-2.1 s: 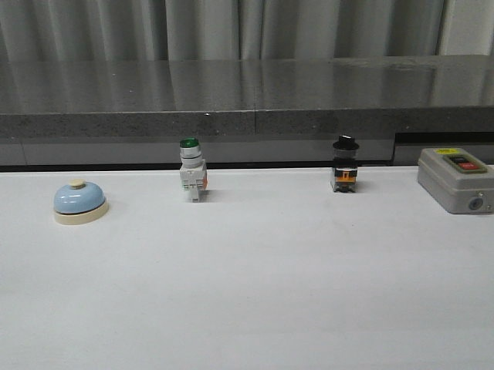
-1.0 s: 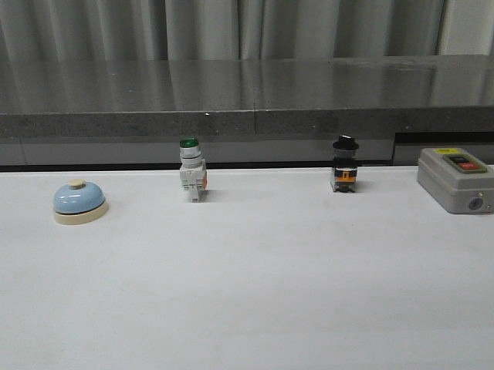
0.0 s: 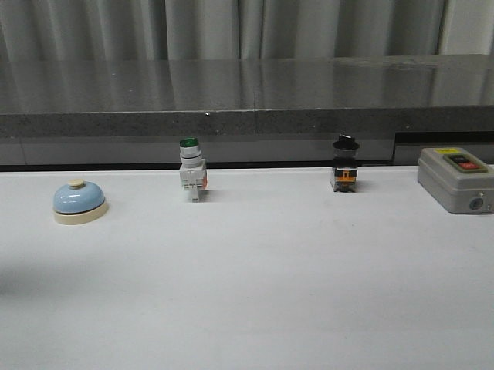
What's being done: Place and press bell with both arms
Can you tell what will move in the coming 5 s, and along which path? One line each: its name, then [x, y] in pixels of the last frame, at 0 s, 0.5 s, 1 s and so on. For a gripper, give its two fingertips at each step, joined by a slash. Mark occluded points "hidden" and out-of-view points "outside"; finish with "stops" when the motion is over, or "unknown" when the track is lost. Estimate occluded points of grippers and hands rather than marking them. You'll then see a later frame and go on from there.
blue bell with cream base: [79, 203] [79, 203] [79, 203] [80, 203] [83, 193] [103, 147] [202, 176] [250, 222] [254, 237] [254, 240] [253, 243]
robot's left gripper: outside [25, 138]/[82, 136] [56, 187]/[108, 186] [61, 203]/[108, 203] [69, 201]/[101, 201] [84, 140]/[117, 140] [191, 158]/[225, 163] [242, 224]/[276, 236] [238, 224]/[281, 240] [253, 174]/[270, 178] [155, 99]/[155, 99]

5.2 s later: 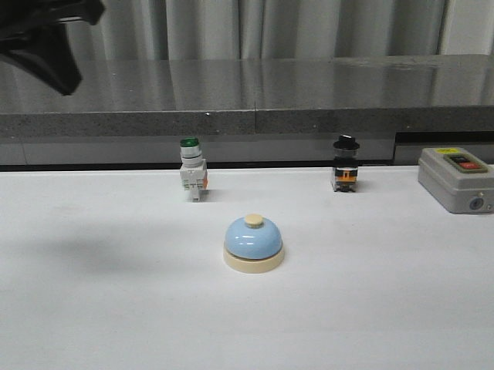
robot's left gripper: [79, 93]/[79, 93] outside outside outside outside outside stops
robot's right gripper: outside outside outside outside outside outside outside outside outside [367, 117]/[367, 117] [275, 176]/[275, 176]

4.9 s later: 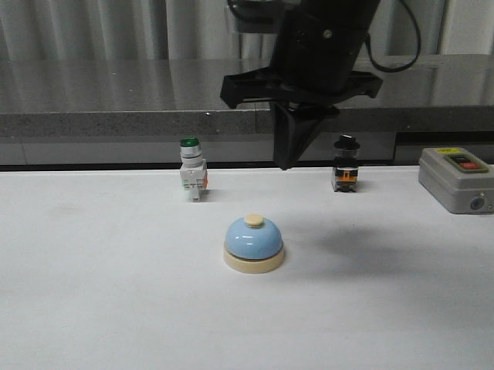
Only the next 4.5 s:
robot's right gripper: [284, 167]/[284, 167] [259, 208]/[259, 208] [256, 217]/[256, 217] [363, 152]/[363, 152] outside outside outside outside outside outside

